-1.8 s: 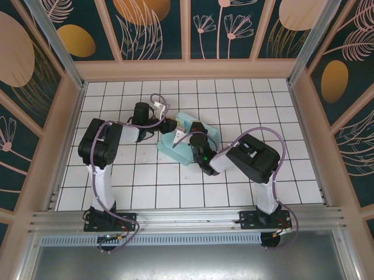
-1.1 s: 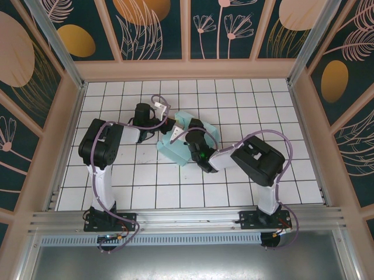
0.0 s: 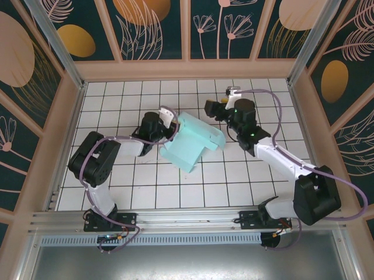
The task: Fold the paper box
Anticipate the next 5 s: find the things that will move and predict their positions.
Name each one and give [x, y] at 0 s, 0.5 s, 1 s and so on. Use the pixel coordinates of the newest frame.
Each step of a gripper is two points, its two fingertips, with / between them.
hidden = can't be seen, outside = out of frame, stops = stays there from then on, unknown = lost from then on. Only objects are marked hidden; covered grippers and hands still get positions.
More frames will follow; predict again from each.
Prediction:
light blue paper box: [191, 141] [193, 145] [192, 145] [191, 145] [191, 145] [191, 145] [196, 141] [195, 138] [194, 137] [195, 132] [193, 122]
robot's left gripper: [179, 123]/[179, 123] [182, 128]/[182, 128] [183, 129]/[183, 129] [184, 127]/[185, 128] [185, 125]/[188, 128] [188, 126]/[188, 127] [193, 124]/[193, 124] [196, 119]/[196, 119] [192, 118]/[193, 118] [195, 118]/[196, 118] [194, 115]/[194, 115]
robot's right gripper: [207, 101]/[221, 101] [198, 116]/[207, 118] [187, 120]/[194, 122] [187, 120]/[193, 121] [186, 120]/[192, 121] [187, 120]/[193, 121] [209, 110]/[215, 112] [203, 121]/[207, 122] [200, 119]/[204, 120] [200, 115]/[204, 116] [213, 112]/[221, 113]

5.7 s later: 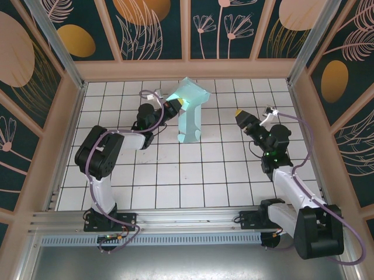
light blue paper box: [189, 108] [189, 109] [189, 111] [190, 112] [188, 112] [184, 112] [181, 115] stops
robot's left gripper: [181, 101]/[181, 101] [184, 101]/[184, 100] [182, 100]/[182, 100] [180, 104]/[181, 104] [177, 103]/[178, 103] [165, 103]/[166, 103] [160, 105]/[160, 105] stops
robot's right gripper: [237, 111]/[242, 114] [210, 101]/[214, 102] [202, 98]/[203, 99] [201, 102]/[205, 104] [205, 101]/[212, 103] [203, 91]/[213, 90] [185, 94]/[193, 95] [184, 97]/[191, 98] [192, 86]/[201, 87] [188, 90]/[194, 91] [188, 94]/[188, 94]

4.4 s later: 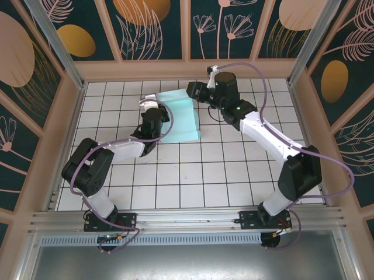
light blue paper box: [179, 116] [179, 116] [179, 116] [182, 115] [188, 119] [190, 117] [192, 117] [195, 113] [201, 101] [198, 106] [195, 111]
robot's left gripper: [157, 103]/[158, 103] [158, 103]/[158, 103] [158, 103]/[158, 103] [161, 106]/[161, 106] [173, 103]/[174, 103] [177, 105]/[178, 105] [178, 105]/[178, 105] [179, 101]/[179, 101] [188, 96]/[188, 96] [188, 98]/[188, 98] [183, 100]/[183, 100]
robot's right gripper: [189, 86]/[196, 88] [188, 93]/[189, 94] [187, 94]/[187, 94] [209, 92]/[219, 93] [212, 99]/[219, 98] [200, 109]/[208, 105] [199, 107]/[207, 102] [204, 119]/[217, 113] [217, 115]/[230, 112] [219, 110]/[232, 105] [219, 101]/[231, 94]

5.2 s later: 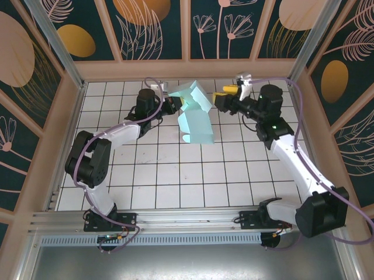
light blue paper box: [194, 113] [191, 113] [189, 113] [190, 114] [190, 114] [190, 114] [191, 114] [203, 118] [203, 119] [199, 122] [196, 120]
robot's left gripper: [182, 100]/[182, 100] [181, 100]/[181, 100] [178, 101]/[178, 101] [177, 102]/[177, 102] [176, 104]/[176, 104] [175, 103]/[175, 103] [175, 103]/[176, 103] [150, 96]/[165, 93] [145, 111]/[156, 102] [178, 99]/[186, 97] [184, 100]/[189, 100]
robot's right gripper: [214, 94]/[223, 89] [196, 99]/[202, 94] [192, 99]/[200, 93] [194, 96]/[200, 92] [199, 93]/[200, 92] [199, 92]/[202, 89] [203, 89]/[203, 88] [215, 95]/[216, 95] [214, 97]/[214, 97] [203, 102]/[203, 102] [197, 99]/[198, 99]

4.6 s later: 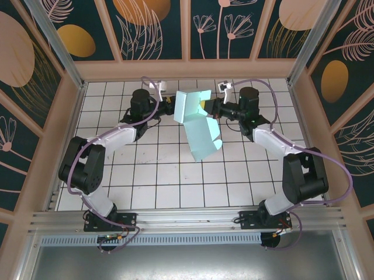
light blue paper box: [199, 123] [196, 119] [195, 119] [202, 132] [208, 142] [209, 138] [208, 136] [206, 134] [203, 133] [203, 129] [204, 126]
robot's left gripper: [180, 100]/[187, 99] [183, 101]/[189, 100] [179, 100]/[185, 99] [159, 111]/[167, 107] [158, 106]/[167, 103] [169, 113]/[178, 110] [182, 119]/[189, 117] [188, 122]/[191, 121] [188, 122]/[188, 122] [191, 120]/[191, 120] [197, 109]/[197, 109]
robot's right gripper: [201, 102]/[202, 102] [197, 99]/[197, 99] [195, 97]/[196, 97] [211, 108]/[211, 108] [217, 132]/[218, 131] [225, 125]/[226, 125] [223, 119]/[224, 119] [221, 117]/[222, 117] [216, 115]/[220, 114] [224, 95]/[237, 96] [221, 107]/[228, 109]

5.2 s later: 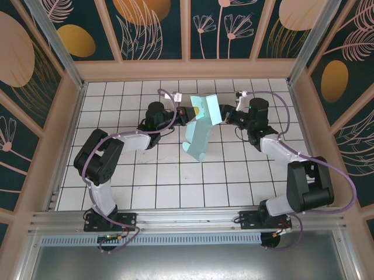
light blue paper box: [201, 125] [194, 123] [198, 129] [177, 140] [167, 153] [166, 153] [166, 153] [168, 149] [192, 129] [202, 125] [208, 120]
robot's left gripper: [198, 110]/[198, 110] [195, 109]/[195, 109] [189, 112]/[189, 112] [170, 120]/[170, 120] [163, 140]/[163, 140] [156, 125]/[171, 134] [120, 108]/[141, 104] [122, 108]/[142, 104] [126, 110]/[146, 106] [129, 108]/[149, 105] [132, 109]/[151, 106]
robot's right gripper: [213, 108]/[218, 109] [205, 108]/[210, 109] [223, 101]/[233, 103] [227, 104]/[238, 107] [227, 106]/[237, 109] [224, 108]/[235, 110] [186, 125]/[199, 121] [183, 132]/[196, 127] [221, 133]/[236, 133] [219, 121]/[228, 119] [223, 126]/[225, 126]

